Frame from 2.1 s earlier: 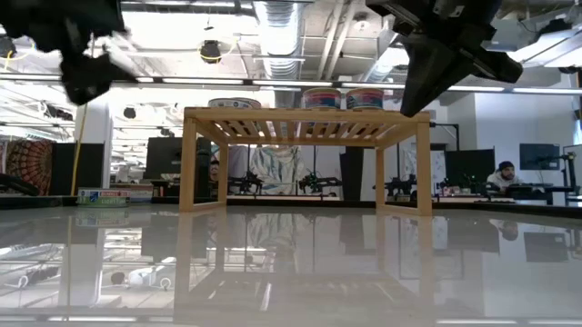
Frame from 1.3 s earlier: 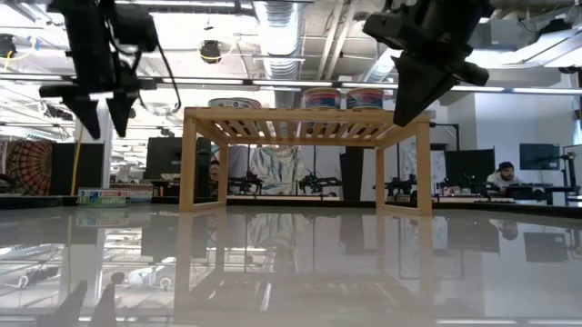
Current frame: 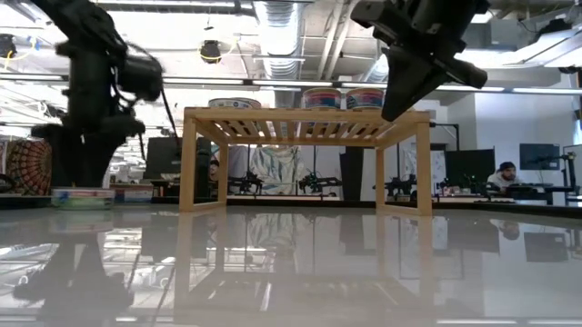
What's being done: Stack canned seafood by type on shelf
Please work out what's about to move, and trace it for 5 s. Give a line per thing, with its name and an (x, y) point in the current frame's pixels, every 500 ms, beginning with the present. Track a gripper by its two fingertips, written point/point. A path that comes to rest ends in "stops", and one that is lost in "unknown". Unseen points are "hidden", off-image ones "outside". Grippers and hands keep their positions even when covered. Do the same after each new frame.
green-label tuna can: (83, 198) (76, 199) (83, 199) (108, 201) (133, 204) (142, 205) (147, 206) stops
wooden slatted shelf: (306, 161) (306, 161) (306, 161) (313, 159) (329, 156) (340, 153) (346, 152) (346, 152) (344, 152) (339, 154) (332, 157)
pale-label tuna can: (235, 106) (235, 106) (235, 106) (237, 104) (245, 98) (254, 92) (259, 89) (259, 89) (257, 91) (253, 95) (249, 99)
blue and pink can: (322, 100) (322, 100) (322, 100) (325, 99) (333, 97) (339, 94) (343, 93) (343, 93) (342, 93) (339, 95) (336, 97)
blue and pink can: (365, 100) (365, 100) (365, 100) (368, 100) (374, 99) (379, 98) (382, 97) (382, 97) (381, 97) stops
robot's left gripper: (76, 183)/(96, 183) (74, 166)/(91, 169) (60, 183)/(74, 191) (80, 194)/(101, 189) (131, 199)/(162, 178) (86, 147)/(121, 139) (23, 119)/(60, 98) outside/(20, 162) (1, 181)/(23, 160) stops
robot's right gripper: (385, 119)/(387, 119) (378, 112)/(380, 113) (390, 96)/(392, 98) (420, 103)/(422, 105) (497, 110)/(498, 111) (484, 103)/(485, 105) (332, 68)/(333, 69) (275, 84)/(276, 84) (259, 88)/(260, 88) (240, 104)/(240, 104) (233, 99)/(233, 99)

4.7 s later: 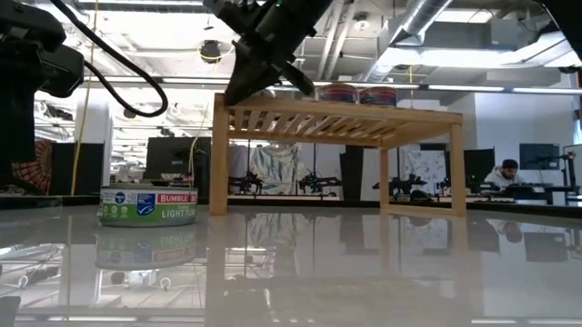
green-label tuna can: (147, 206) (147, 206) (147, 206) (147, 206) (163, 207) (283, 213) (437, 220) (437, 220) (437, 220) (400, 216) (376, 216)
wooden slatted shelf: (337, 154) (328, 158) stops
robot's left gripper: outside/(20, 163) outside/(22, 163) outside/(23, 163) (9, 181)/(36, 161) (80, 189)/(108, 174) (193, 176)/(216, 141) (204, 170)/(231, 135) (216, 158)/(242, 121) (214, 158)/(240, 119) (213, 159)/(238, 121) (205, 173)/(235, 132)
robot's right gripper: (232, 101)/(233, 101) (238, 103)/(238, 103) (241, 72)/(243, 73) (345, 71)/(345, 71) (414, 106)/(416, 108) (420, 100)/(422, 103) (502, 133)/(509, 139) (479, 146)/(513, 175) (465, 193)/(490, 208) (424, 180)/(427, 182) (391, 178)/(393, 179)

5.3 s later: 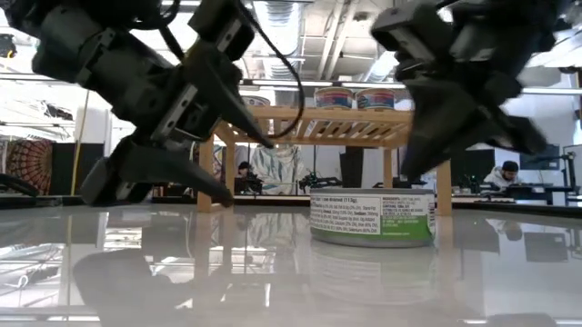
green-label tuna can: (373, 218) (373, 218) (369, 218) (359, 217) (348, 217) (351, 217) (354, 218) (356, 218) (361, 213) (366, 208) (367, 204)
robot's left gripper: (235, 199)/(268, 151) (249, 203)/(284, 160) (252, 202)/(286, 159) (254, 202)/(288, 160) (243, 209)/(279, 166) (268, 191)/(300, 147) (271, 190)/(302, 147) (283, 176)/(313, 131) (283, 178)/(312, 133) (255, 191)/(291, 144) (265, 186)/(298, 141)
robot's right gripper: (405, 174)/(410, 178) (440, 169)/(457, 183) (419, 163)/(450, 191) (394, 196)/(413, 213) (394, 199)/(406, 209) (398, 202)/(406, 209) (406, 208)/(414, 214) (409, 209)/(416, 215) (405, 207)/(407, 208) stops

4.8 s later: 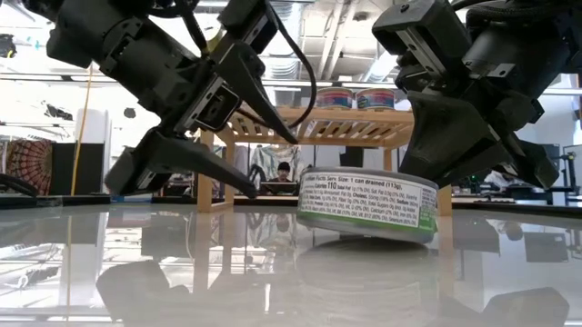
green-label tuna can: (367, 205) (367, 204) (369, 202) (374, 193) (369, 179) (354, 125) (297, 48) (258, 34) (247, 59) (249, 73) (245, 82)
robot's left gripper: (260, 191)/(294, 146) (274, 175)/(308, 131) (311, 223)/(354, 167) (321, 213)/(360, 159) (332, 203)/(358, 166) (326, 140)/(346, 108) (287, 34)/(295, 13) (240, 45)/(246, 30) (237, 77)/(244, 64) (240, 88)/(247, 76) (238, 80)/(245, 67)
robot's right gripper: (406, 208)/(408, 209) (408, 210)/(410, 211) (411, 209)/(413, 211) (414, 210)/(416, 212) (410, 207)/(412, 209) (442, 112)/(443, 114) (474, 59)/(474, 61) (437, 70)/(438, 72) (388, 68)/(389, 70) (386, 68)/(388, 70) (391, 73)/(392, 75)

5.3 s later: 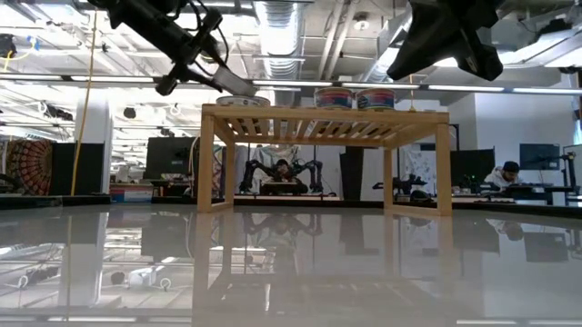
robot's left gripper: (225, 90)/(234, 78) (227, 90)/(236, 77) (227, 91)/(236, 77) (224, 94)/(238, 77) (224, 94)/(238, 76) (225, 93)/(237, 77) (224, 94)/(238, 77) (227, 88)/(240, 71) (219, 80)/(231, 63) (199, 98)/(214, 83) (177, 105)/(196, 92)
robot's right gripper: (392, 75)/(393, 77) (392, 75)/(393, 77) (392, 76)/(393, 77) (392, 75)/(393, 77) (392, 75)/(393, 77) (392, 75)/(393, 77) (390, 81)/(392, 82) (387, 84)/(388, 86) (390, 87)/(392, 89) (433, 116)/(435, 118) (488, 148)/(489, 151)

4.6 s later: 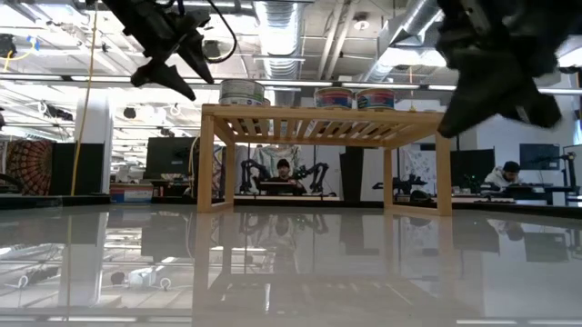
robot's left gripper: (197, 97)/(212, 84) (170, 113)/(189, 99) (138, 122)/(160, 98) (126, 139)/(149, 115) (126, 139)/(149, 115) (121, 140)/(144, 116) (161, 96)/(179, 71) (155, 98)/(173, 80) (140, 123)/(160, 113) (134, 131)/(153, 124) (168, 115)/(182, 102)
robot's right gripper: (444, 132)/(445, 133) (490, 145)/(491, 147) (502, 153)/(503, 156) (476, 137)/(477, 139) (475, 136)/(475, 139) (471, 127)/(471, 129) (463, 126)/(464, 129) (450, 115)/(450, 117) (435, 123)/(436, 125) (433, 140)/(433, 142) (422, 140)/(422, 142)

